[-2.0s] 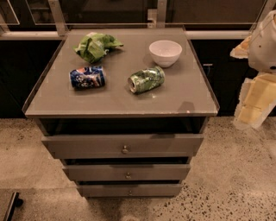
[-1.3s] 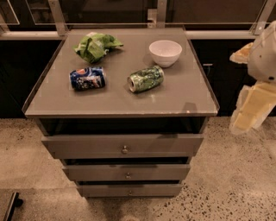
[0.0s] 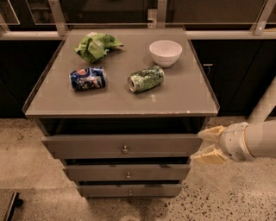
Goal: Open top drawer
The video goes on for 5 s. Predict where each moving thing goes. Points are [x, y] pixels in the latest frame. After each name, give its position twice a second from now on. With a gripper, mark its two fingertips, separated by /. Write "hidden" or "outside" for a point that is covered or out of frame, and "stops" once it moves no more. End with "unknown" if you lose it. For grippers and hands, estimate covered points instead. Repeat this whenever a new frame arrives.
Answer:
robot gripper: [198, 134]/[191, 157] [193, 142]/[189, 155] [188, 150]/[187, 153] [185, 138]/[183, 142] [188, 126]/[187, 130] [189, 122]/[188, 126] [188, 127]/[187, 131] [181, 126]/[179, 130] [174, 120]/[172, 124] [169, 118]/[168, 121] [167, 119]/[166, 123]

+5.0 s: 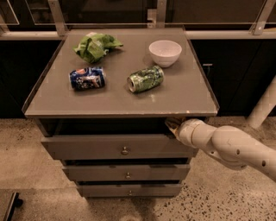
gray top drawer: [123, 141] [123, 141] [123, 141] [123, 141] [123, 141] [123, 142] [122, 145] [122, 148] [122, 148] stops
robot gripper: [167, 119]/[166, 123] [167, 119]/[166, 123] [167, 119]/[166, 123] [166, 121]/[165, 124] [164, 124]/[162, 128] [164, 126]/[162, 129] [166, 129]/[164, 133] [169, 137]/[168, 140] [167, 138]/[166, 141] [167, 139]/[165, 142] [166, 140]/[165, 144]

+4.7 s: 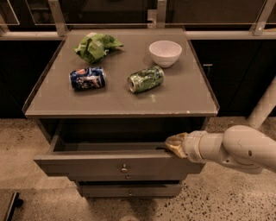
gray top drawer: [122, 150] [122, 151] [122, 152] [122, 154] [122, 155] [121, 159] [121, 161] stops
robot gripper: [166, 139]/[165, 143] [166, 140]/[165, 144] [166, 142]/[165, 146] [165, 145]/[164, 148] [165, 147]/[163, 150] [164, 151]/[162, 154] [162, 155]/[160, 158] [161, 152]/[159, 156] [160, 139]/[157, 144] [159, 132]/[150, 147] [158, 124]/[142, 150]

